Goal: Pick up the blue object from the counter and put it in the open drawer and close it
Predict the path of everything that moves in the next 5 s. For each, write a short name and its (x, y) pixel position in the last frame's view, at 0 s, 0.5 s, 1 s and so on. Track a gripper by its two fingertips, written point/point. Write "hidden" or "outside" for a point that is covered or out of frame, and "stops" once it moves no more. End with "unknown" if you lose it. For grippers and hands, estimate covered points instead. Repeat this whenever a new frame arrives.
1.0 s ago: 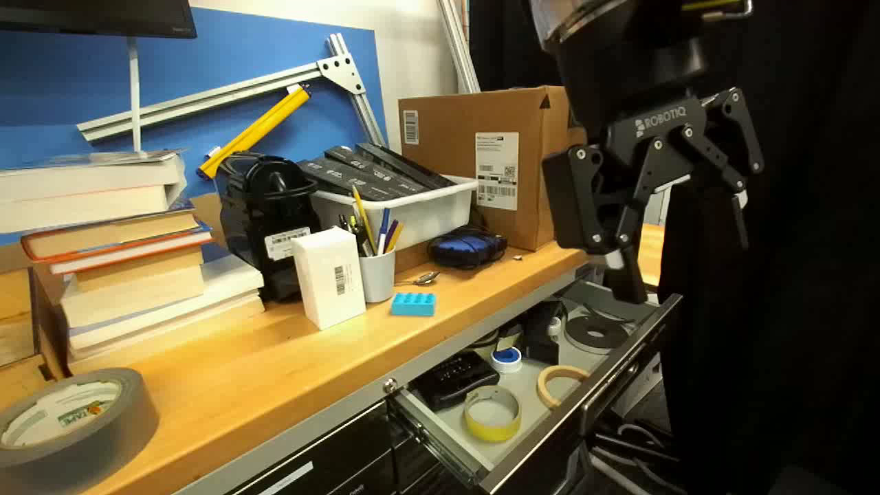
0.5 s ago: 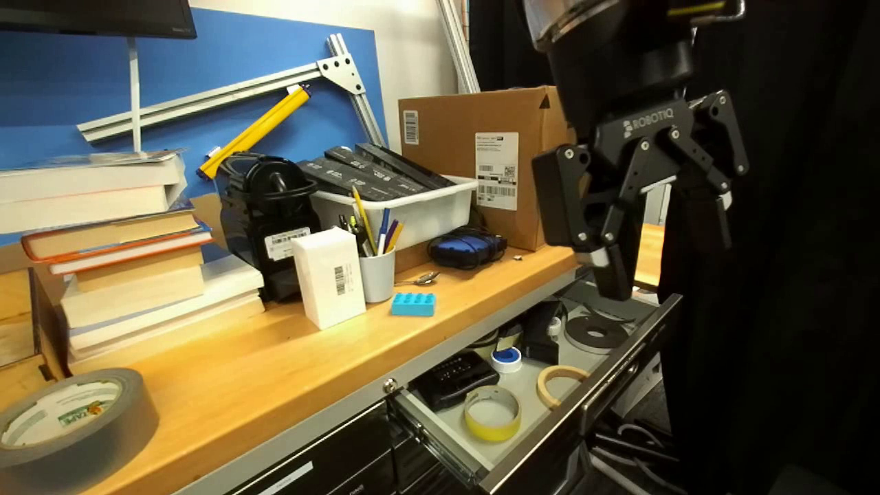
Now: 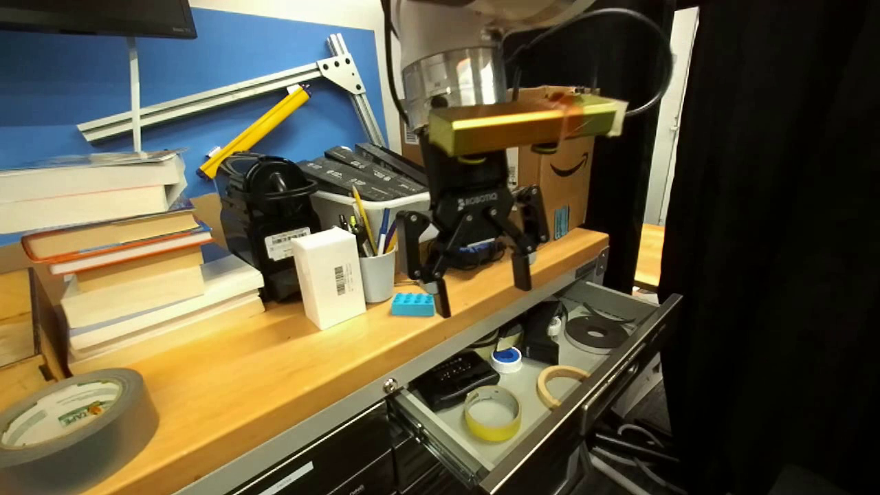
blue toy brick: (413, 304) (413, 304) (413, 304) (413, 304) (417, 304) (422, 304) (446, 314) (489, 358) (496, 408) stops
gripper: (523, 287)/(450, 312) (461, 291)/(397, 309) (441, 283)/(384, 295) (441, 285)/(389, 297) (445, 294)/(394, 306) (441, 310)/(410, 317) (464, 314)/(443, 317) (514, 334)/(490, 337) (555, 363)/(498, 368) (630, 402)/(560, 412) (660, 447)/(587, 462)

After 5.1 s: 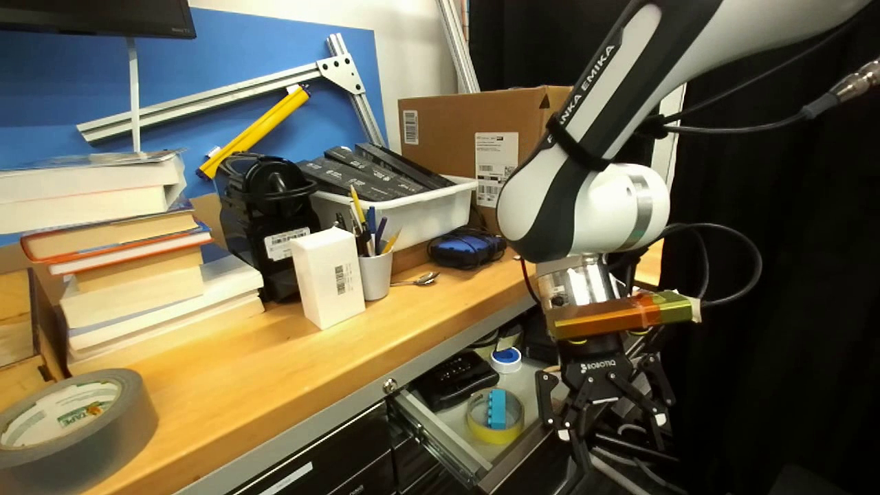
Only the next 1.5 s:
blue toy brick: (496, 408) (459, 382) hidden hidden
grey metal drawer with black front: (536, 380) (497, 359) (469, 345) (469, 345)
gripper: (657, 450)/(584, 463) (596, 420)/(530, 417) (546, 397)/(491, 381) (558, 356)/(505, 336)

